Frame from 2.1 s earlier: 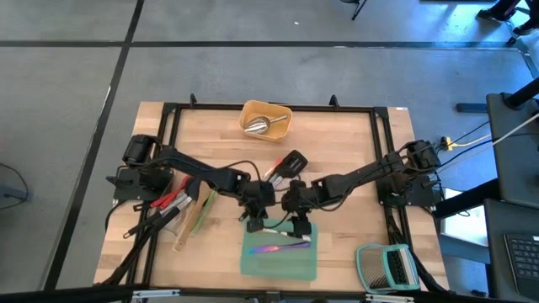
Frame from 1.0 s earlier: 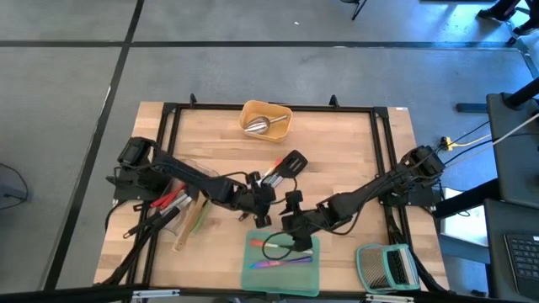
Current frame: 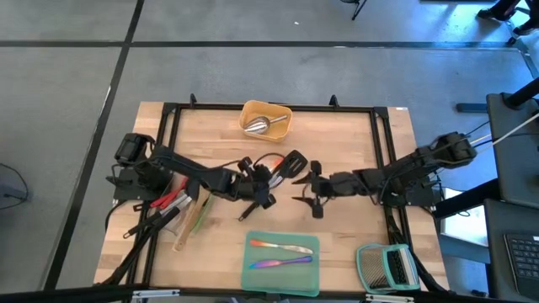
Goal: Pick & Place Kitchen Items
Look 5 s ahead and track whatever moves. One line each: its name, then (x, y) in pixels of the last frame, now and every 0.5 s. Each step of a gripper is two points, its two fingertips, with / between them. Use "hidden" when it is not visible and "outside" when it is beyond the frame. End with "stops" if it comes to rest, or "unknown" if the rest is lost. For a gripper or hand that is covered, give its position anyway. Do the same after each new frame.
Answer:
black slotted spatula: (275, 183) (275, 183) (275, 183) (275, 183) (275, 183) (275, 183) (275, 183) (275, 183) (275, 183) (282, 189) (292, 200)
blue-handled knife: (270, 178) (270, 178) (270, 178) (270, 178) (270, 178) (270, 178) (270, 178) (270, 178) (270, 178) (275, 185) (277, 202)
light-blue-handled utensil: (275, 178) (275, 178) (275, 178) (275, 178) (275, 178) (275, 178) (275, 178) (275, 178) (275, 178) (279, 185) (291, 197)
robot's left gripper: (271, 177)/(272, 178) (280, 171)/(280, 171) (278, 162)/(278, 162) (276, 159)/(276, 159) (269, 142)/(269, 142) (274, 137)/(274, 138) (280, 152)/(280, 152) (279, 160)/(279, 161) (279, 166)/(279, 166) (281, 176)/(281, 176) (285, 197)/(285, 197)
robot's right gripper: (292, 198)/(292, 184) (288, 184)/(288, 171) (289, 167)/(287, 156) (305, 160)/(305, 149) (303, 161)/(304, 149) (303, 163)/(303, 151) (302, 169)/(302, 157) stops

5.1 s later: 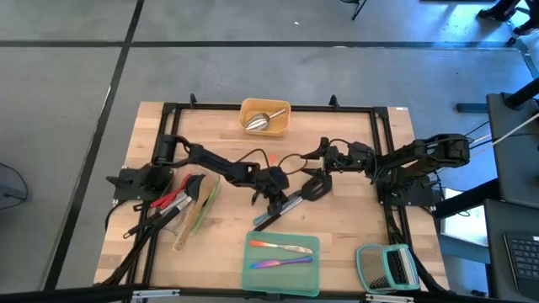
robot's left gripper: (286, 200)/(286, 201) (288, 177)/(288, 177) (282, 173)/(282, 173) (284, 196)/(284, 196) (282, 173)/(282, 173) (268, 158)/(274, 164) (266, 164)/(270, 170) (273, 171)/(273, 174) (280, 169)/(281, 173) (277, 176)/(277, 181) (284, 176)/(284, 181)

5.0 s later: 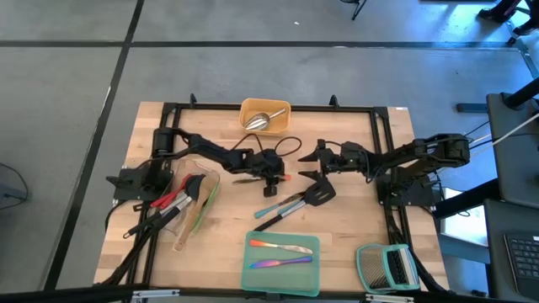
coral-handled knife: (262, 179) (268, 173) stops
robot's left gripper: (283, 176)/(283, 181) (291, 171)/(291, 174) (292, 165)/(292, 171) (273, 176)/(273, 183) (271, 171)/(271, 177) (270, 164)/(271, 170) (270, 161)/(270, 167) (270, 158)/(271, 164) (268, 160)/(269, 165) (272, 167)/(272, 174) (272, 167)/(272, 174)
robot's right gripper: (298, 173)/(298, 161) (295, 177)/(294, 165) (295, 174)/(296, 162) (281, 180)/(281, 169) (281, 173)/(280, 162) (279, 176)/(279, 165) (280, 176)/(279, 166) (278, 176)/(278, 171) stops

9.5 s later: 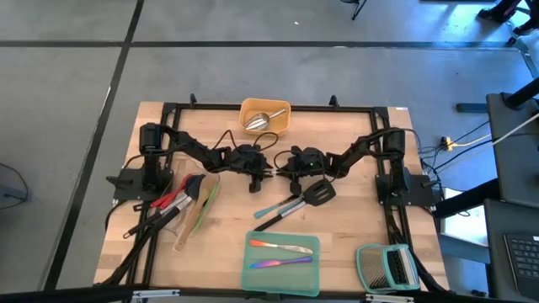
coral-handled knife: (270, 173) (270, 173) (269, 174) (268, 175) (270, 174) (271, 174) (272, 175) (274, 178) (276, 181) stops
robot's left gripper: (273, 169)/(273, 176) (273, 168)/(273, 176) (276, 170)/(276, 178) (272, 176)/(272, 178) (271, 177)/(271, 179) (270, 174)/(270, 176) (271, 172)/(271, 174) (278, 177)/(278, 178) (280, 178)/(280, 180) (280, 177)/(280, 179) (283, 173)/(283, 185)
robot's right gripper: (280, 173)/(280, 171) (280, 172)/(280, 170) (274, 174)/(274, 172) (276, 174)/(276, 171) (280, 170)/(281, 167) (281, 179)/(282, 168) (282, 177)/(285, 165) (284, 181)/(286, 169) (286, 185)/(287, 183) stops

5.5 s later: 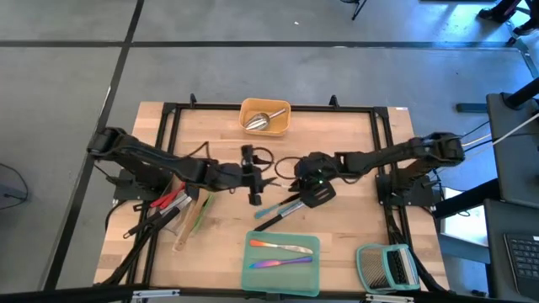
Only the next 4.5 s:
coral-handled knife: (284, 187) (274, 219) (273, 248) (273, 259) (279, 245) (280, 239) stops
robot's left gripper: (276, 164)/(277, 177) (260, 150)/(266, 162) (263, 172)/(267, 185) (258, 199)/(260, 214) (254, 215)/(255, 231) (254, 216)/(255, 231) (254, 216)/(255, 231) (254, 216)/(255, 232) (255, 217)/(256, 232) (265, 204)/(268, 218)
robot's right gripper: (289, 190)/(289, 190) (293, 224)/(293, 223) (294, 253)/(294, 252) (290, 264)/(290, 263) (299, 252)/(299, 250) (297, 244)/(297, 243) (297, 243)/(298, 240) (293, 248)/(294, 243) (296, 266)/(295, 260) (307, 256)/(307, 251)

